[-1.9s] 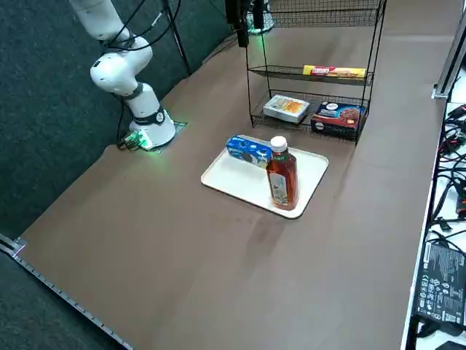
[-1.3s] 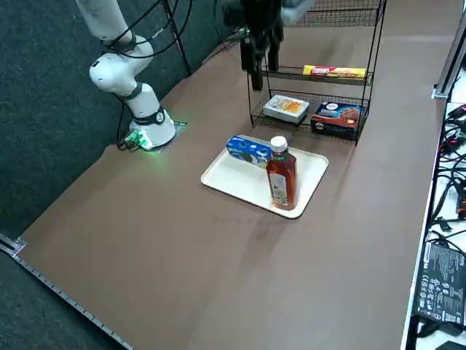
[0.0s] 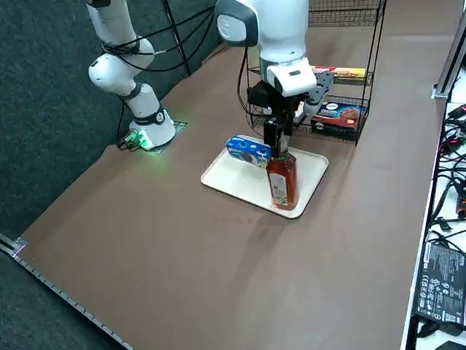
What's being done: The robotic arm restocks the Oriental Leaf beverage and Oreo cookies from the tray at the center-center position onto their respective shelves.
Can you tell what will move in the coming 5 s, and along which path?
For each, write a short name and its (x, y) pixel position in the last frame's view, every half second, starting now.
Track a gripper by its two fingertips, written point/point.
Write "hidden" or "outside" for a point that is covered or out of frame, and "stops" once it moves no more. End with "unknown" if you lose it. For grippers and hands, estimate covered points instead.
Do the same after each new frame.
amber tea bottle with white cap: (282, 174) (282, 174) (282, 174) (285, 144) (288, 114) (278, 72) (273, 48) (274, 46) (275, 47) (274, 53) (277, 54)
gripper: (275, 153)/(288, 132) (275, 163)/(288, 142) (275, 163)/(284, 148) (276, 160)/(284, 147) (279, 104)/(288, 89) (267, 65)/(276, 46) (257, 41)/(264, 20) (258, 45)/(263, 24) (264, 49)/(269, 30) (263, 55)/(268, 37) (268, 58)/(274, 41)

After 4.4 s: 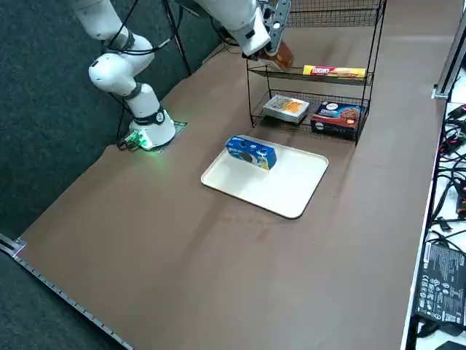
amber tea bottle with white cap: (274, 52) (277, 54) (280, 56) (282, 58) (281, 60) stops
gripper: (262, 54)/(268, 35) (267, 58)/(272, 40) (271, 59)/(277, 42) (272, 62)/(279, 41) (270, 65)/(280, 37) (267, 73)/(278, 45) (261, 88)/(273, 61) (259, 113)/(272, 89) (254, 142)/(269, 121) (251, 154)/(266, 135) (248, 158)/(263, 140)

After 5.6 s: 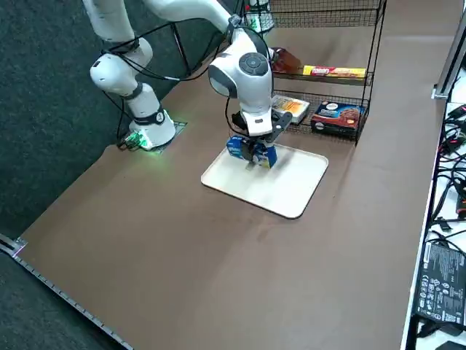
blue Oreo cookie box: (252, 152) (250, 152) (249, 153) (247, 111) (244, 68) (245, 29) (253, 0) hidden hidden (310, 5) (309, 8)
gripper: (251, 156)/(265, 139) (248, 158)/(262, 141) (246, 162)/(258, 147) (251, 155)/(259, 145) (252, 108)/(260, 96) (243, 41)/(252, 29) outside outside outside (301, 1)/outside (304, 1)/outside

